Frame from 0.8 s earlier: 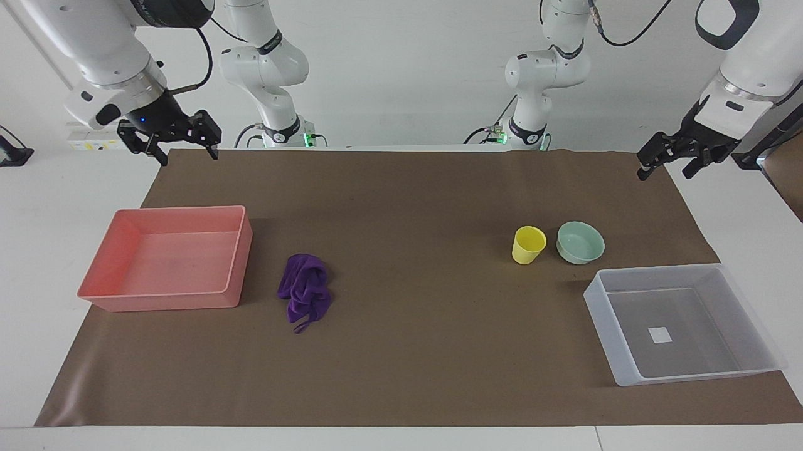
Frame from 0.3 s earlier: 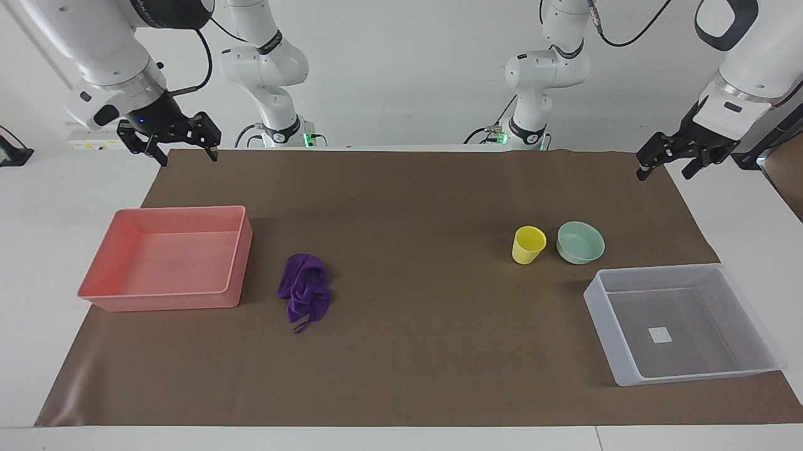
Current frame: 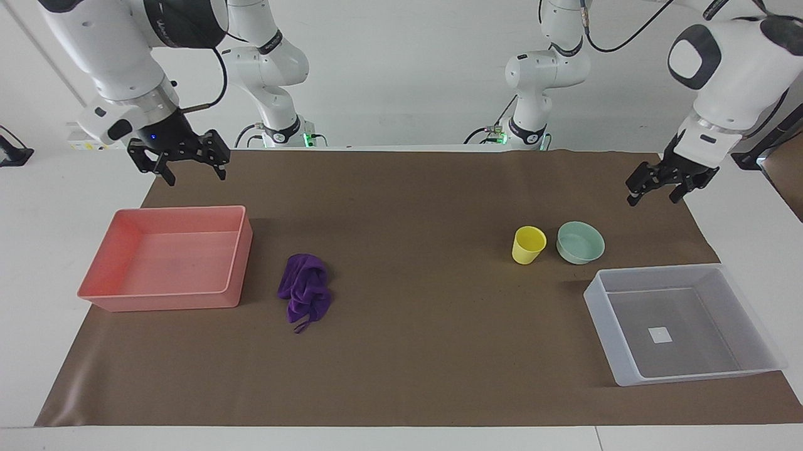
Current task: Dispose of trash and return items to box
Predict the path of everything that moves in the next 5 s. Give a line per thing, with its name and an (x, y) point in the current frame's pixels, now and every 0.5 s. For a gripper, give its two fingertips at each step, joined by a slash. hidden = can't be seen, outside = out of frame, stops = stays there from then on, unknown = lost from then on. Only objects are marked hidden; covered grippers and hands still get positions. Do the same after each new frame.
purple cloth: (305, 289) (305, 289) (305, 291) (303, 294) (289, 279) (238, 241) (185, 226) (189, 243) (199, 257) stops
pale green bowl: (580, 243) (580, 243) (582, 244) (603, 235) (649, 252) (674, 309) (662, 333) (653, 333) stops
robot's left gripper: (635, 202)/(674, 199) (595, 240)/(625, 235) (595, 251)/(605, 250) (612, 237)/(613, 237) (672, 248)/(673, 248) (694, 322)/(695, 322) (683, 332)/(684, 332) (664, 332)/(667, 331) (661, 296)/(693, 290) (536, 251)/(568, 244) (537, 248)/(543, 247)
robot's right gripper: (173, 181)/(221, 176) (245, 246)/(288, 238) (274, 293)/(312, 284) (284, 295)/(306, 291) (281, 278)/(285, 277) (224, 221)/(229, 220) (158, 218)/(163, 218) (178, 242)/(182, 242) (163, 240)/(193, 241) (166, 215)/(211, 212) (169, 170)/(216, 165)

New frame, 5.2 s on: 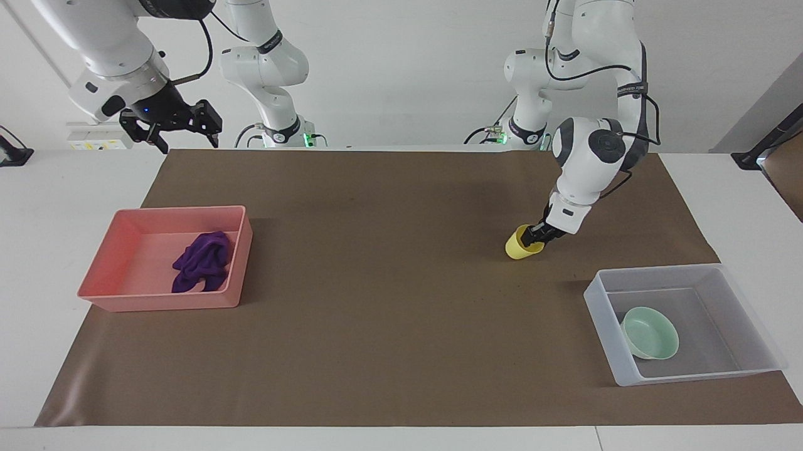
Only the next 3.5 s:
yellow cup: (523, 243) (524, 243) (532, 241) (618, 255) (666, 300) (659, 323) (652, 328) (652, 328)
robot's left gripper: (540, 247)/(540, 247) (541, 248)/(541, 248) (547, 244)/(547, 244) (633, 251)/(633, 251) (699, 298)/(699, 298) (676, 322)/(677, 321) (676, 316)/(695, 302) (630, 208)/(664, 199)

